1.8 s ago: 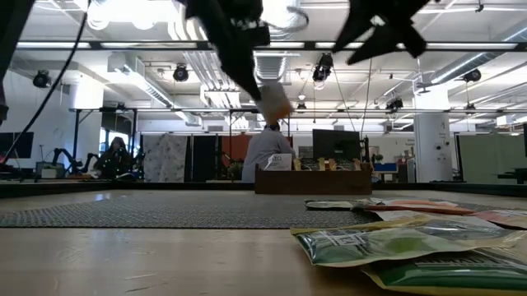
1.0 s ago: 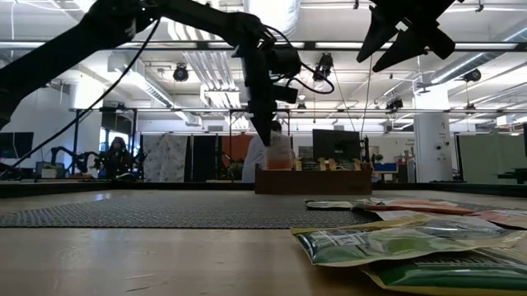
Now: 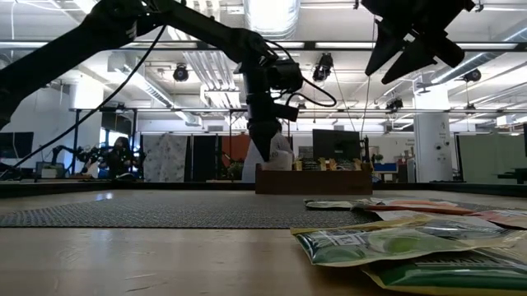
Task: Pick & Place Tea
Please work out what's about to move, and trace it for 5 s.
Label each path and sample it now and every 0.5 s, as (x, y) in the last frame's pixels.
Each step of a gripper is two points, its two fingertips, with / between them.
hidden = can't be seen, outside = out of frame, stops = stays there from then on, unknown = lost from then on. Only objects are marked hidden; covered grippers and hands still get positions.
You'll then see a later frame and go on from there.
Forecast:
white and orange Tazo tea bag: (416, 210) (416, 210) (416, 210) (416, 210) (416, 210) (416, 210) (416, 210) (416, 210) (418, 209) (425, 209) (429, 209)
robot's left gripper: (266, 161)/(266, 161) (270, 159)/(270, 160) (272, 148)/(272, 150) (274, 138)/(275, 140) (307, 97)/(308, 96) (319, 114)/(318, 112) (398, 81)/(401, 73) (423, 175)/(429, 170) (406, 205)/(413, 202) (403, 225)/(410, 222) (405, 224)/(412, 221)
robot's right gripper: (367, 75)/(382, 82) (370, 80)/(384, 87) (370, 80)/(384, 87) (370, 81)/(384, 88) (395, 118)/(412, 126) (418, 160)/(439, 171) (441, 172)/(456, 182) (436, 179)/(448, 190) (425, 182)/(435, 193) (424, 195)/(434, 205) (404, 180)/(413, 194)

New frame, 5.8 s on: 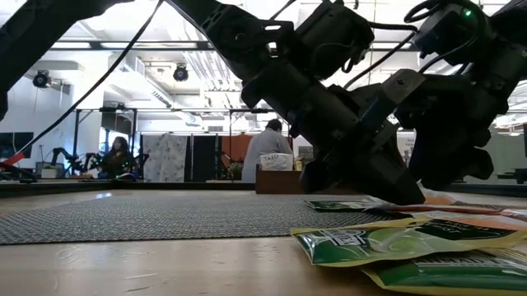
white and orange Tazo tea bag: (416, 196) (403, 186) (390, 176) (344, 140) (300, 124) (272, 148) (277, 155) (274, 155) (276, 160) (277, 165) (277, 169)
white and orange Tazo tea bag: (436, 210) (431, 209) (425, 208) stops
dark foil tea packet with yellow edges: (340, 205) (333, 204) (326, 204) (302, 195) (298, 204) stops
robot's left gripper: (402, 227)/(409, 224) (402, 227)/(409, 224) (399, 209)/(405, 206) (332, 116)/(337, 113) (240, 58)/(245, 53) (205, 75)/(209, 70) (199, 76)/(202, 72) (205, 81)/(207, 78) (212, 82)/(214, 79) stops
robot's right gripper: (411, 182)/(420, 195) (412, 179)/(418, 190) (407, 181)/(407, 181) (348, 110)/(348, 110) (305, 109)/(305, 109) (275, 134)/(275, 134) (280, 140)/(280, 140) (279, 141)/(279, 141) (279, 147)/(279, 147) (281, 152)/(281, 152) (283, 156)/(284, 156)

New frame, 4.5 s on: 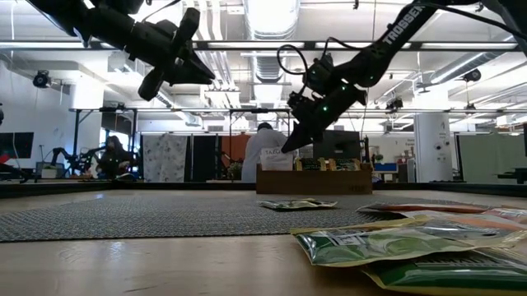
white and orange Tazo tea bag: (423, 208) (423, 208) (423, 208) (423, 208) (423, 208) (423, 208) (423, 208) (423, 208) (426, 206) (430, 202) (432, 199)
robot's left gripper: (213, 81)/(216, 78) (213, 82)/(215, 78) (216, 84)/(219, 80) (216, 85)/(218, 81) (217, 89)/(219, 85) (258, 96)/(260, 90) (327, 119)/(332, 112) (402, 153)/(411, 144) (373, 193)/(383, 186) (370, 227)/(380, 221) (368, 228)/(378, 223)
robot's right gripper: (281, 152)/(281, 152) (283, 156)/(284, 156) (277, 135)/(279, 138) (310, 124)/(312, 127) (368, 130)/(369, 136) (429, 157)/(427, 170) (430, 168)/(427, 178) (452, 193)/(448, 201) (432, 183)/(427, 192) (438, 190)/(433, 198) (437, 177)/(435, 190)

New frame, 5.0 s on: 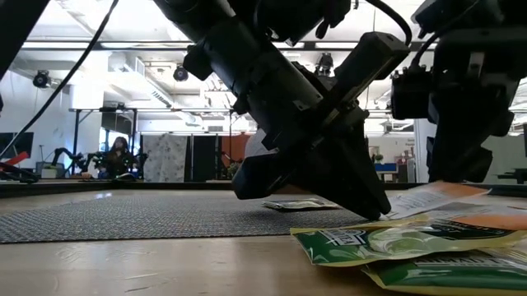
white and orange Tazo tea bag: (432, 199) (428, 186) (413, 169) (362, 28) (346, 2) (346, 5) (344, 5) (341, 4) (336, 17) (331, 39) (322, 61)
robot's left gripper: (368, 228)/(378, 223) (369, 223)/(379, 218) (371, 171)/(380, 164) (295, 17)/(301, 11) (319, 1)/outside (308, 14)/outside (317, 15)/outside (323, 7)/outside outside (323, 34)/(323, 34) (311, 65)/(311, 65)
robot's right gripper: (437, 177)/(435, 190) (429, 168)/(428, 178) (414, 153)/(414, 154) (371, 25)/(371, 25) outside outside/(358, 0) outside (345, 1)/(345, 1) (343, 2)/(343, 2) (350, 11)/(351, 20) (371, 42)/(369, 54)

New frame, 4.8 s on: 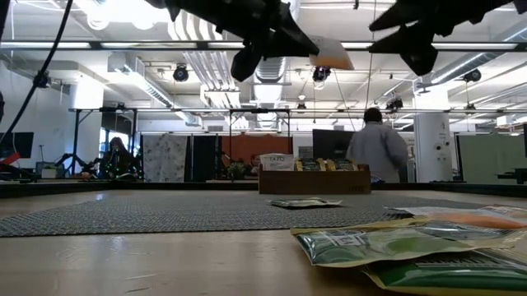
white and orange Tazo tea bag: (278, 170) (278, 170) (278, 170) (278, 170) (278, 170) (278, 170) (278, 170) (278, 170) (277, 170) (271, 170) (268, 169)
white and orange Tazo tea bag: (329, 53) (313, 75) (301, 91) (296, 99) (289, 113) (280, 138) (279, 155) (278, 160) (280, 160) (275, 160) (268, 156)
robot's left gripper: (317, 51)/(317, 51) (301, 79)/(301, 79) (290, 94)/(290, 94) (289, 100)/(289, 100) (282, 103)/(282, 103) (252, 129)/(257, 129) (238, 132)/(243, 131) (222, 123)/(228, 120) (219, 119)/(226, 116) stops
robot's right gripper: (370, 30)/(368, 48) (344, 46)/(341, 52) (307, 57)/(303, 62) (299, 84)/(298, 86) (292, 92)/(292, 92) (277, 119)/(277, 119) (282, 141)/(282, 141) (282, 152)/(282, 152) (288, 156)/(288, 156) (279, 153)/(279, 153) (273, 147)/(273, 147)

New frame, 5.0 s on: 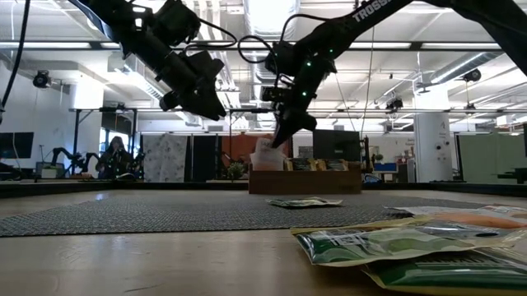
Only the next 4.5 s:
white and orange Tazo tea bag: (268, 156) (271, 158) (267, 160) (263, 164) (263, 167) stops
robot's right gripper: (273, 147)/(273, 147) (275, 148)/(275, 148) (272, 157)/(272, 157) (263, 155)/(262, 153) (273, 156)/(272, 152) (270, 143)/(270, 142) (259, 163)/(259, 162) (252, 166)/(252, 166) (258, 159)/(259, 159) (290, 153)/(290, 154)

